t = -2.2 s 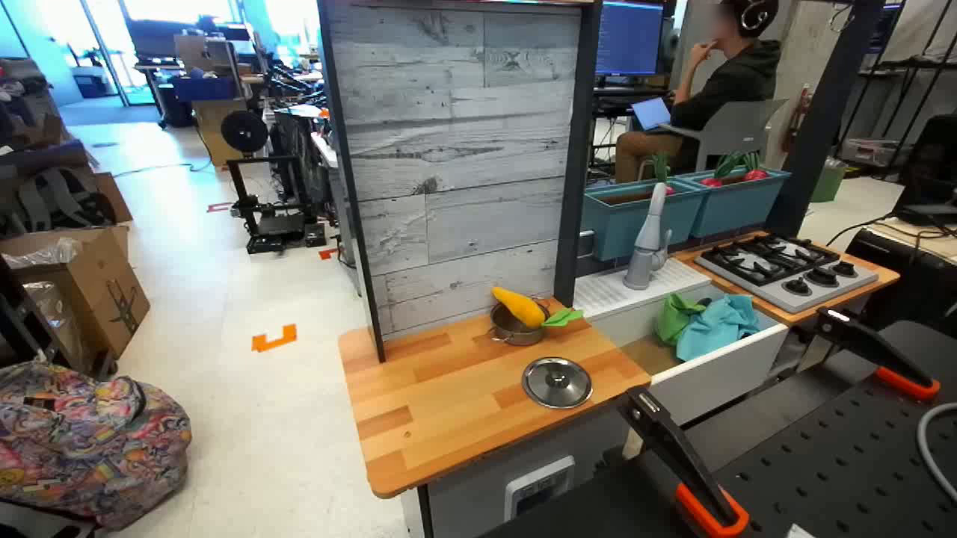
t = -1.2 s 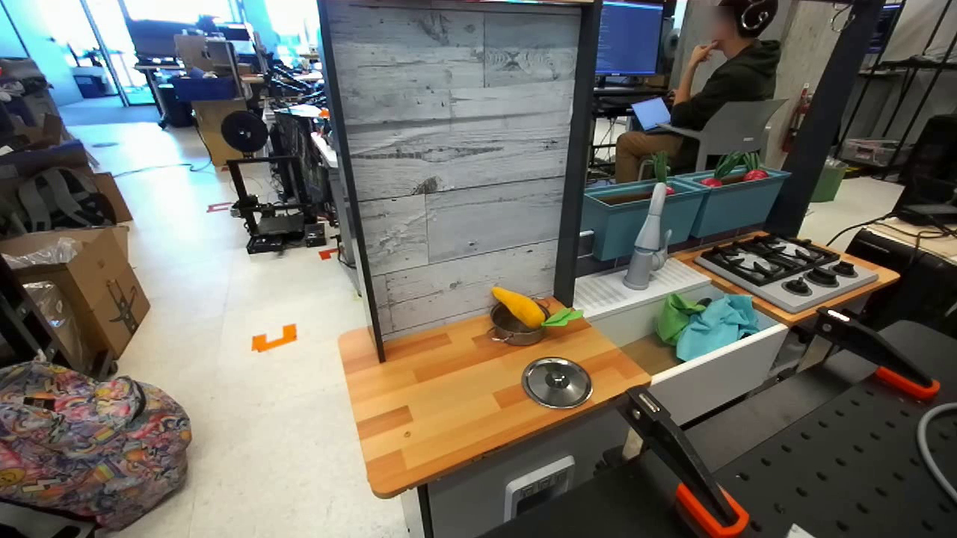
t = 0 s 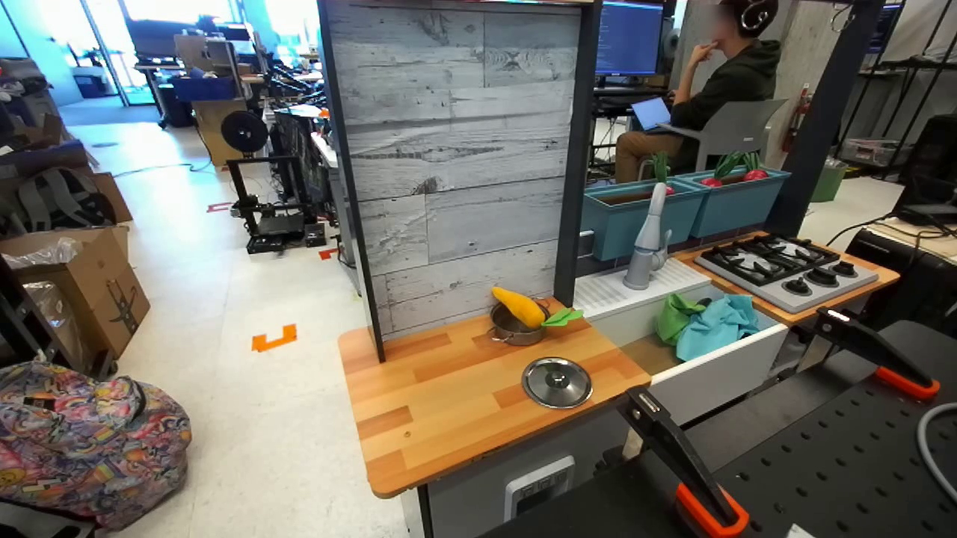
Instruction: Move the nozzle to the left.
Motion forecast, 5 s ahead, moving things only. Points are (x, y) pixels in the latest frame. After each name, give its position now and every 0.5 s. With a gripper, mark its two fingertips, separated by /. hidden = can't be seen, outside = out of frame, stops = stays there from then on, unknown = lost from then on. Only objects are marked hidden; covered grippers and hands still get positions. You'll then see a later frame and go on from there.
gripper: outside outside outside outside (839, 5)/(759, 12) (861, 83)/(783, 86) (857, 76)/(779, 79) (829, 115)/(754, 115) (770, 180)/(704, 178) (738, 202)/(678, 198) (705, 214)/(649, 204)

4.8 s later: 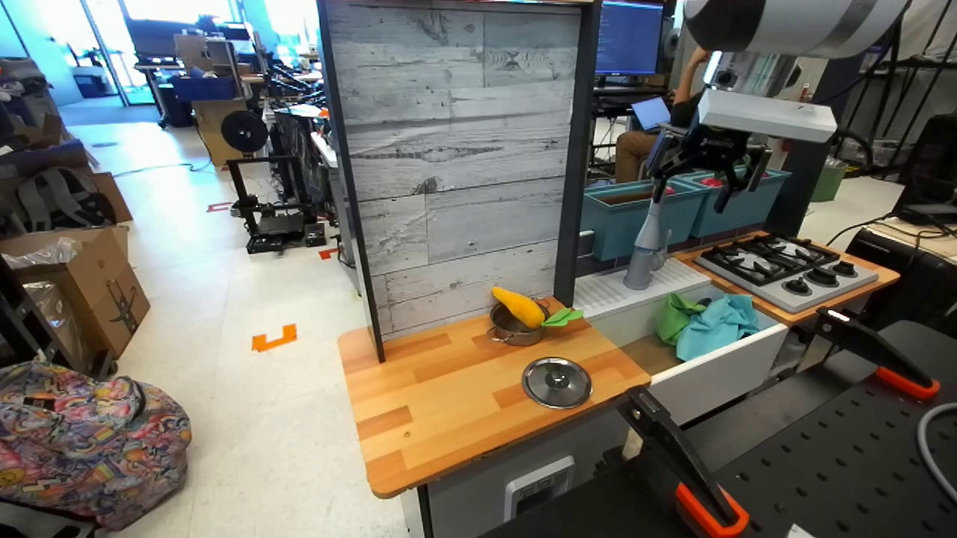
gripper: (717, 210)/(659, 202) (693, 217)/(644, 208) (668, 219)/(650, 216) (662, 218)/(648, 215) (651, 215)/(638, 211) (636, 213)/(610, 200) (633, 213)/(590, 190) (634, 213)/(591, 190) (638, 218)/(593, 197) (639, 215)/(590, 198) (630, 211)/(580, 194)

